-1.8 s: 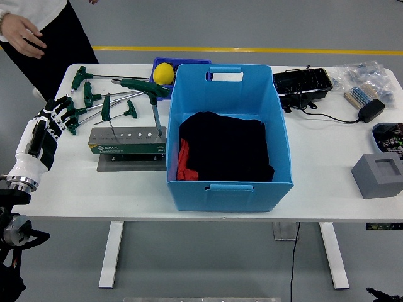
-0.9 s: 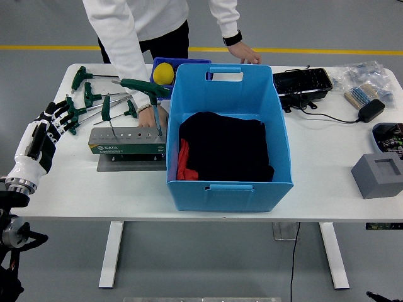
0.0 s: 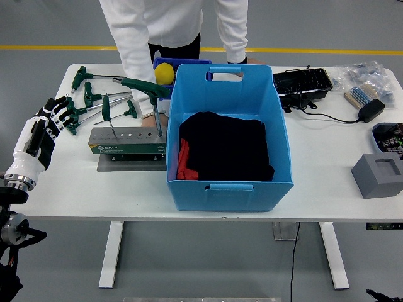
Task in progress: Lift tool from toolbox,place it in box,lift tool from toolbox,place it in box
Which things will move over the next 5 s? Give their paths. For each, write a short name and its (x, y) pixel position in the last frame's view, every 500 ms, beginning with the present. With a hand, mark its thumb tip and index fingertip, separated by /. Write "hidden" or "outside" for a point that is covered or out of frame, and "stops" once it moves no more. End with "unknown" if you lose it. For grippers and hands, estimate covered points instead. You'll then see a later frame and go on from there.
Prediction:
left robot hand: (52, 99)/(65, 98) (116, 97)/(119, 57) (160, 101)/(160, 42) (170, 111)/(173, 66) (172, 114)/(168, 83) (174, 111)/(161, 84) (174, 109)/(157, 84) (175, 109)/(155, 85) (175, 110)/(155, 86) (175, 109)/(154, 86) (178, 111)/(157, 87)

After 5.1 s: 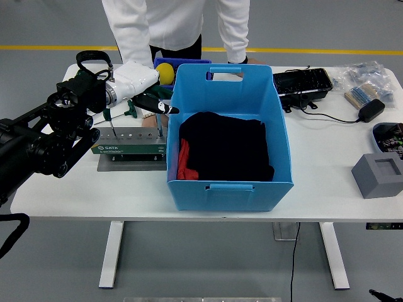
large green T-handle hex key: (152, 106) (153, 99) (152, 91) (153, 74) (161, 50) (219, 50) (241, 124) (234, 143) (253, 142) (227, 142) (224, 142)
left robot hand: (178, 111)/(158, 87) (172, 104)/(156, 76) (168, 87)/(155, 62) (169, 65)/(154, 41) (178, 37)/(162, 13) (236, 35)/(219, 5) (258, 113)/(251, 86) (240, 136)/(242, 109) (262, 130)/(261, 110) (266, 89)/(266, 66) (225, 87)/(224, 65)
human hand on the left: (168, 125)/(161, 136) (168, 125)/(161, 136) (168, 125)/(161, 136) (168, 125)/(161, 136) (168, 125)/(161, 136) (167, 123)/(157, 129) outside outside outside outside (137, 128)/(128, 135)

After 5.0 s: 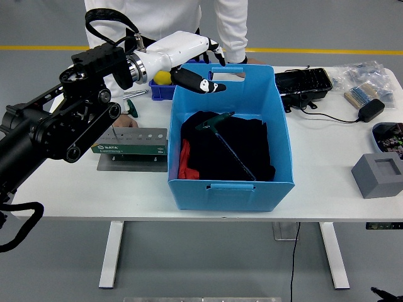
small green T-handle hex key: (106, 117) (106, 117) (106, 117) (106, 117) (107, 117) (108, 118) (109, 119) (108, 119) (108, 120) (109, 121) (113, 122)
left robot hand: (225, 87)/(224, 65) (150, 73)/(140, 54) (114, 85)/(103, 66) (128, 123)/(124, 100) (127, 137)/(126, 115) (122, 145)/(121, 124) (119, 146)/(115, 127) (115, 146)/(109, 127) (115, 146)/(106, 128) (118, 144)/(104, 126) (119, 139)/(106, 120)

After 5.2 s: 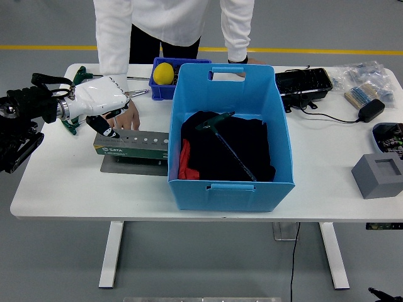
small green T-handle hex key: (116, 122) (118, 107) (127, 87) (161, 87) (199, 112) (224, 124) (229, 138) (215, 169) stops
left robot hand: (119, 137)/(107, 118) (127, 117)/(110, 100) (143, 92)/(116, 77) (179, 88)/(144, 75) (215, 109)/(181, 98) (235, 134)/(216, 115) (236, 148)/(237, 117) (219, 133)/(219, 103) (200, 99)/(196, 75) (111, 94)/(111, 91) (70, 107)/(79, 111)
human hand on the left: (137, 129)/(127, 132) (135, 125)/(124, 132) (114, 89)/(102, 99) outside outside outside outside outside outside outside outside
human hand on the right: (242, 67)/(255, 69) (242, 67)/(255, 69) (241, 66)/(253, 68) (204, 55)/(215, 60) (110, 42)/(121, 48) (50, 36)/(61, 43) outside outside outside outside outside

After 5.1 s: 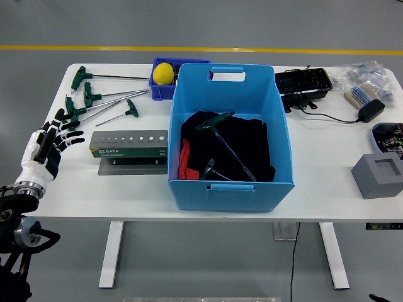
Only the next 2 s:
left robot hand: (62, 109)/(72, 115) (58, 106)/(69, 111) (61, 109)/(71, 114) (69, 111)/(79, 117) (77, 119)/(89, 127)

